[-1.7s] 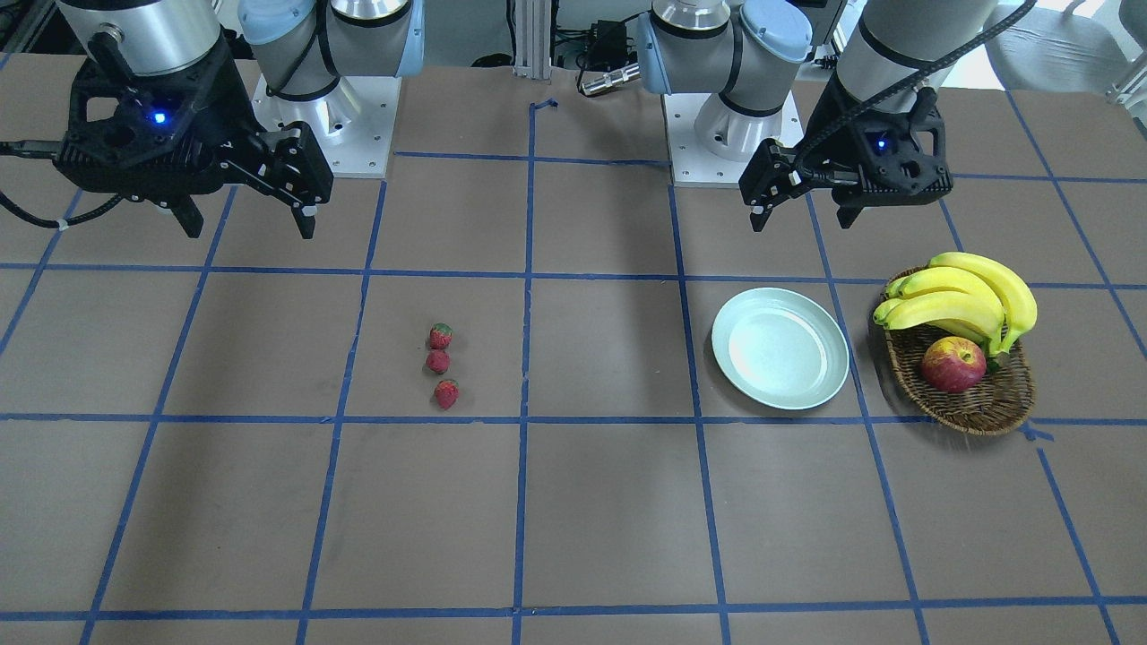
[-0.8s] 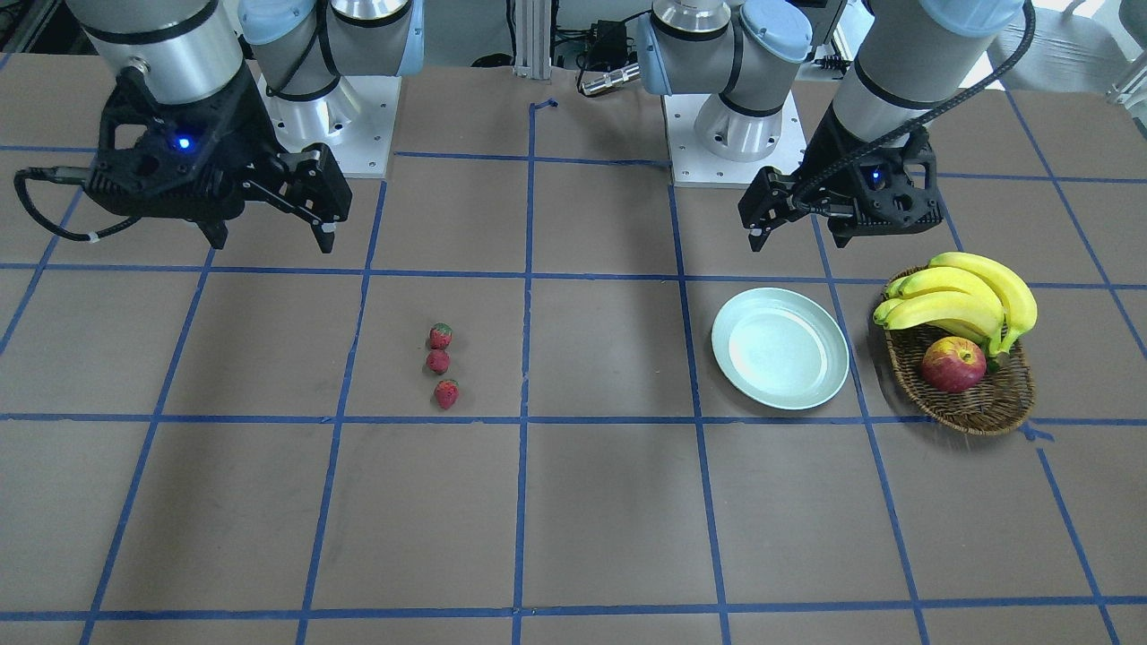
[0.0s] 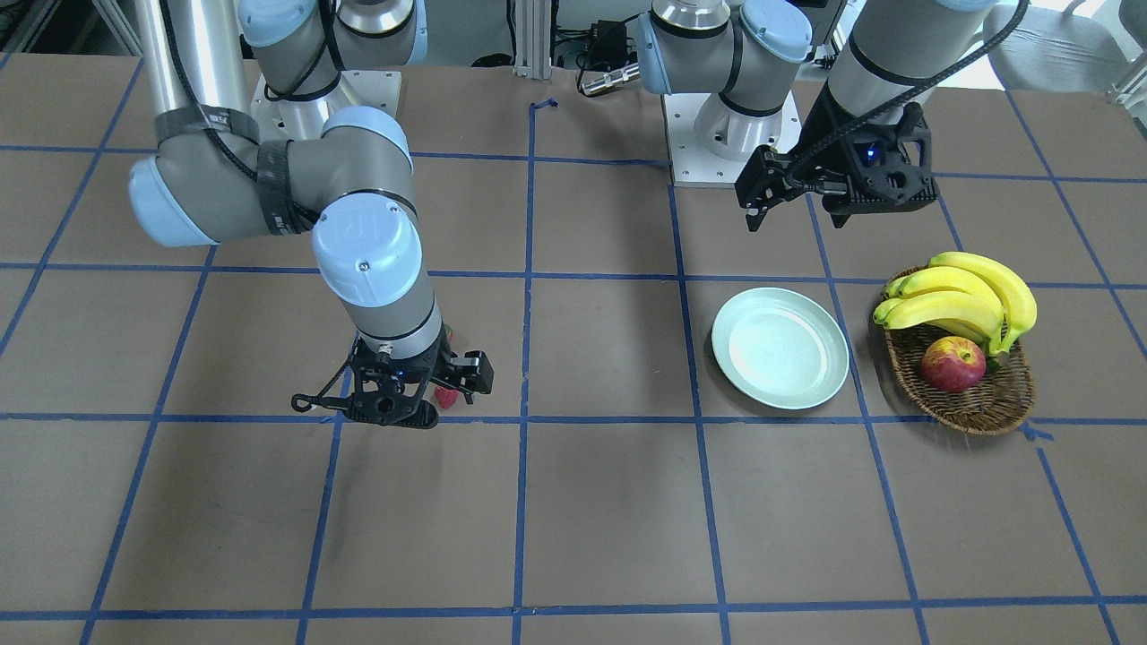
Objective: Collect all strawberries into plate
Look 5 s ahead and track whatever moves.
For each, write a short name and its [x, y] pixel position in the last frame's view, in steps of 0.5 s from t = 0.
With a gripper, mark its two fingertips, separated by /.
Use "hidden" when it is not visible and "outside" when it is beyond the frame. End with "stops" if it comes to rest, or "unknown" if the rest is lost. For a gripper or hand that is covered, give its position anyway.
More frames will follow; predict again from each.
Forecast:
red strawberry: [446, 392] [446, 392] [446, 392] [482, 382] [554, 360] [591, 351] [601, 349] stops
robot's right gripper: [467, 396]/[396, 389] [475, 406]/[412, 399] [465, 399]/[427, 394] [477, 397]/[455, 394] [567, 370]/[544, 367] [609, 352]/[587, 351] [623, 350]/[575, 347] [573, 365]/[510, 363] [479, 378]/[415, 369] [466, 370]/[407, 361] [463, 371]/[414, 364]

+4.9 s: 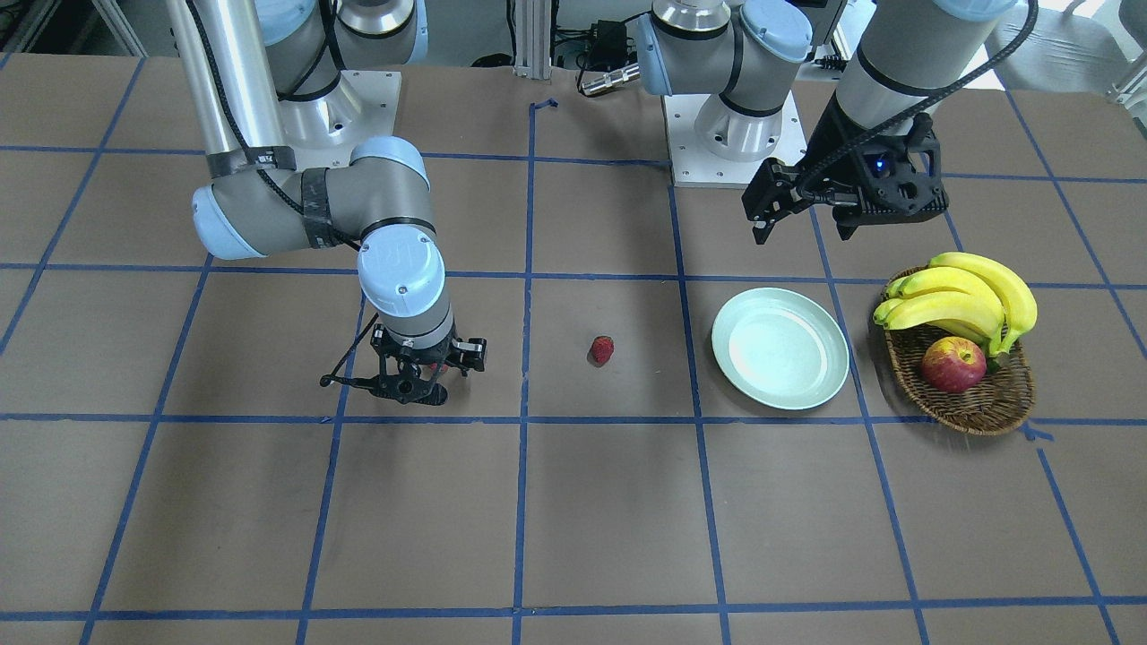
robot's left gripper: [836, 234]/[760, 239] [836, 238]/[760, 243] [840, 240]/[764, 246] [840, 244]/[764, 249] [840, 245]/[764, 251] [844, 245]/[769, 252] [844, 245]/[770, 252] [840, 244]/[765, 250] [841, 242]/[765, 248] [828, 217]/[751, 220] [815, 202]/[736, 203]
robot's right gripper: [465, 370]/[411, 362] [450, 372]/[429, 369] [478, 382]/[457, 379] [559, 365]/[538, 362] [589, 371]/[569, 368] [598, 373]/[552, 366] [544, 372]/[481, 362] [469, 358]/[406, 348] [465, 347]/[408, 336] [460, 346]/[419, 338] [468, 349]/[448, 345]

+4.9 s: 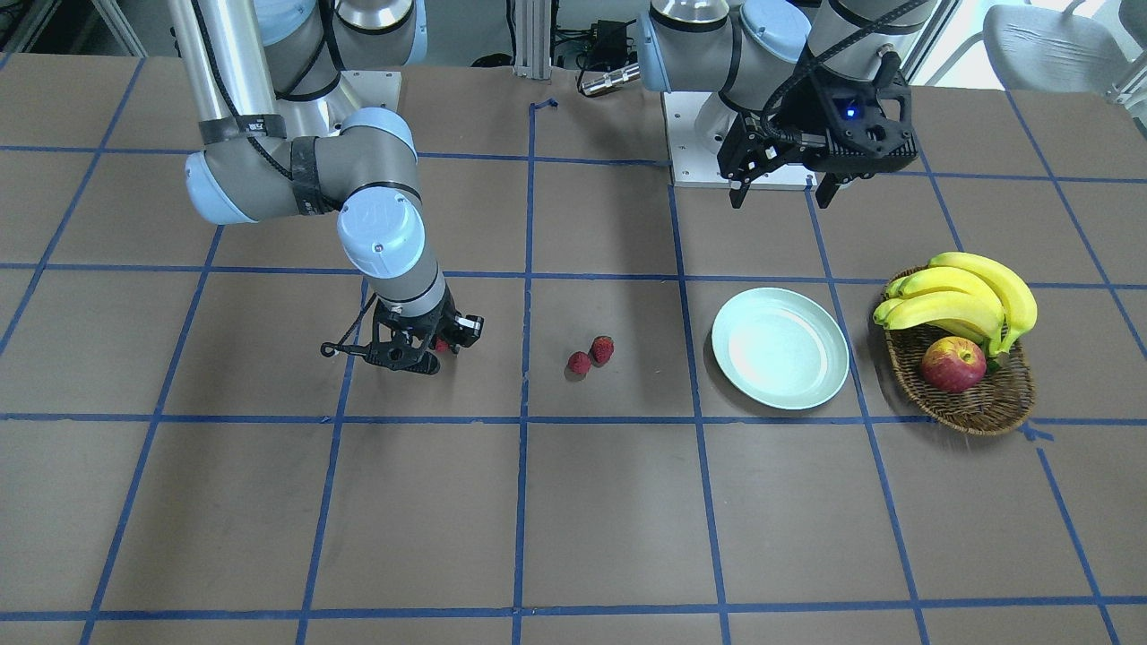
red strawberry: [443, 340] [510, 337] [544, 340] [570, 340] [589, 329] [607, 317] [608, 317] [608, 317] hidden hidden hidden
robot's left gripper: [816, 205]/[737, 206] [814, 199]/[736, 200] [815, 199]/[737, 200] [815, 200]/[737, 201] [814, 201]/[736, 202] [806, 212]/[731, 213] [753, 223]/[678, 218] [687, 258]/[617, 247] [640, 305]/[575, 289] [614, 330]/[554, 313] [599, 354]/[543, 336]
robot's right gripper: [457, 348]/[438, 345] [524, 345]/[506, 342] [570, 345]/[552, 342] [583, 343]/[551, 339] [564, 345]/[506, 336] [466, 333]/[401, 321] [391, 284]/[307, 271] [344, 241]/[245, 227] [348, 239]/[244, 236] [348, 224]/[245, 219] [350, 216]/[249, 208]

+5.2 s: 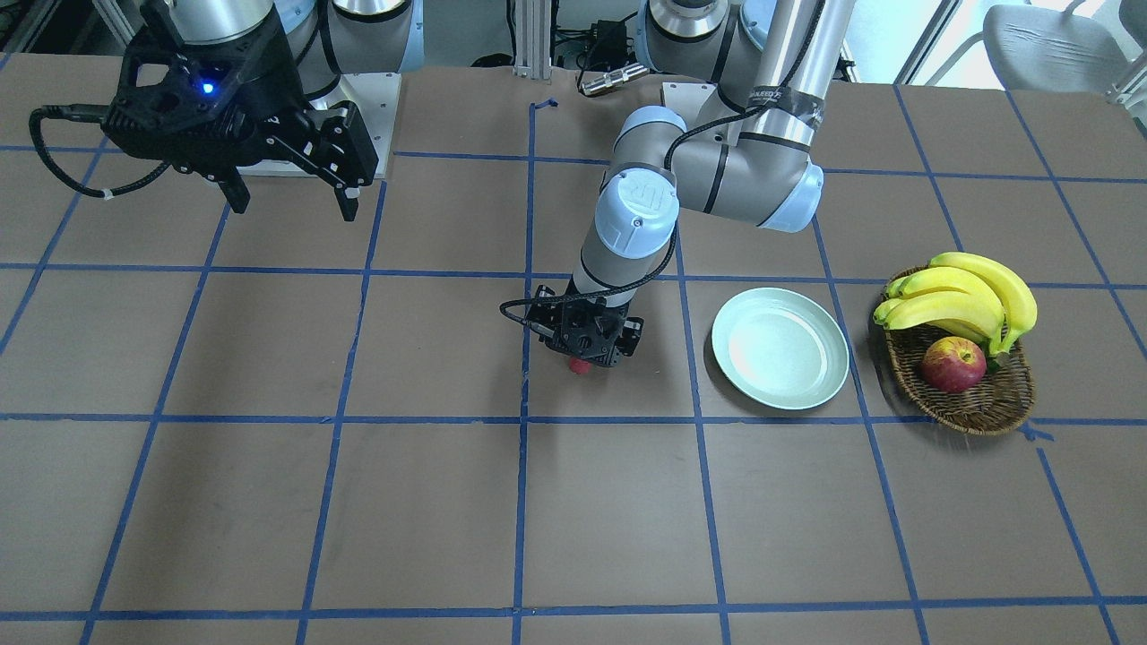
red strawberry: [579, 364] hidden hidden hidden hidden hidden [611, 360] hidden hidden hidden [805, 367]
robot's left gripper: [598, 357]/[543, 339] [594, 361]/[545, 345] [597, 363]/[543, 345] [597, 365]/[545, 347] [589, 363]/[551, 350] [579, 360]/[560, 354] [620, 357]/[600, 352] [698, 359]/[677, 356] [768, 365]/[748, 363] [799, 353]/[780, 352] [811, 352]/[777, 349]
robot's right gripper: [350, 216]/[250, 208] [350, 216]/[249, 208] [351, 215]/[249, 211] [352, 212]/[250, 210] [352, 212]/[249, 210] [351, 212]/[249, 210] [342, 216]/[239, 213] [301, 226]/[200, 218] [306, 229]/[208, 222] [311, 233]/[214, 229] [313, 234]/[216, 230]

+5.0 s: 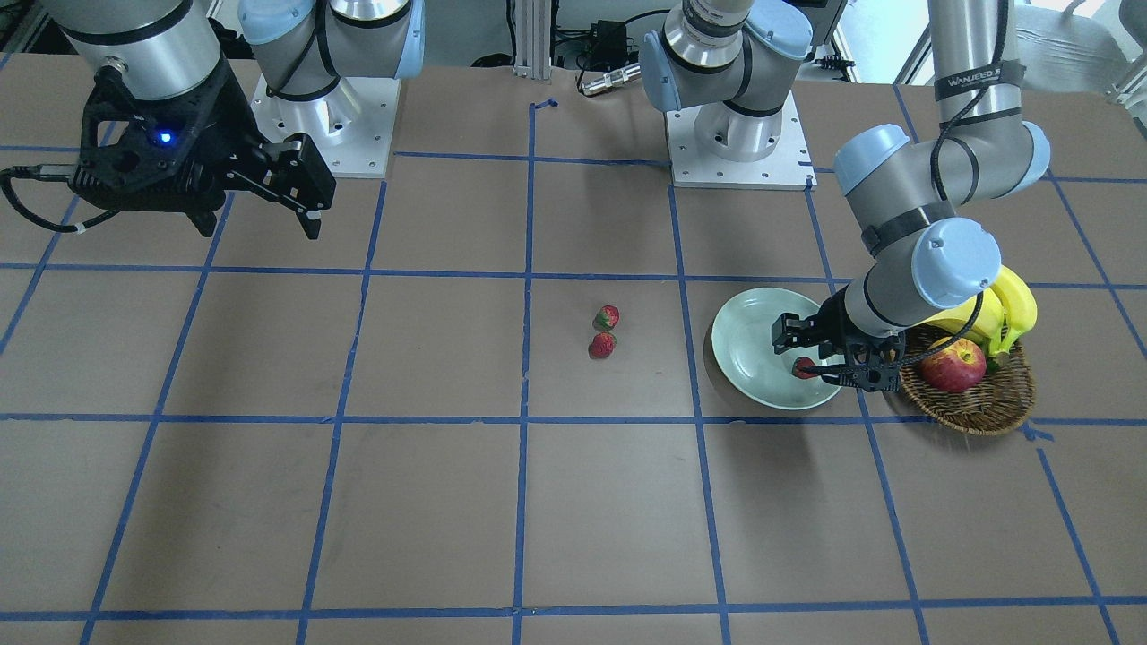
red strawberry: [602, 346] [602, 346] [602, 346] [602, 346] [602, 346] [602, 346] [613, 346] [685, 344] [757, 343] hidden hidden
robot's left gripper: [812, 352]/[777, 349] [808, 355]/[747, 347] [720, 344]/[658, 338] [656, 343]/[597, 335] [633, 347]/[579, 338] [626, 346]/[582, 338] [614, 349]/[593, 345] [669, 359]/[646, 356] [777, 347]/[756, 344] [794, 338]/[769, 333] [798, 340]/[739, 329]

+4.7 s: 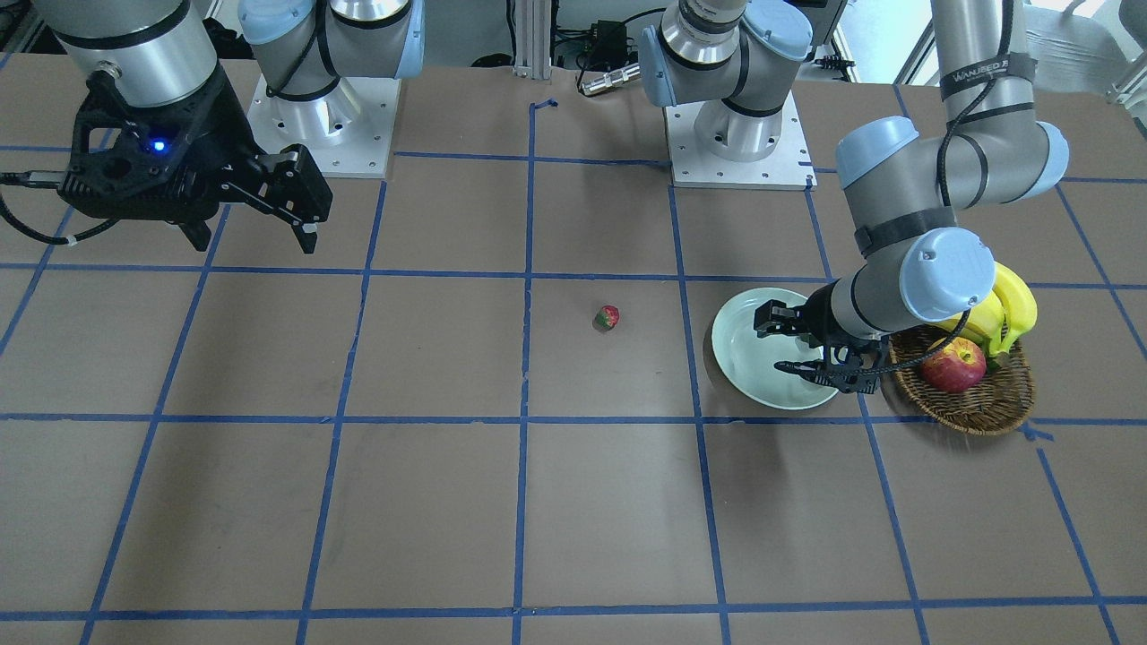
red strawberry: [608, 317] [608, 317] [608, 317] [608, 317] [612, 318] [654, 328] [695, 339] [727, 348] [737, 356] [747, 364] [763, 381]
robot's left gripper: [803, 339]/[762, 332] [764, 337]/[705, 327] [686, 324]/[626, 322] [644, 313]/[588, 314] [636, 308]/[587, 316] [614, 316]/[593, 319] [660, 338]/[637, 342] [752, 338]/[729, 341] [764, 337]/[741, 340] [797, 330]/[742, 337] [829, 327]/[764, 330]

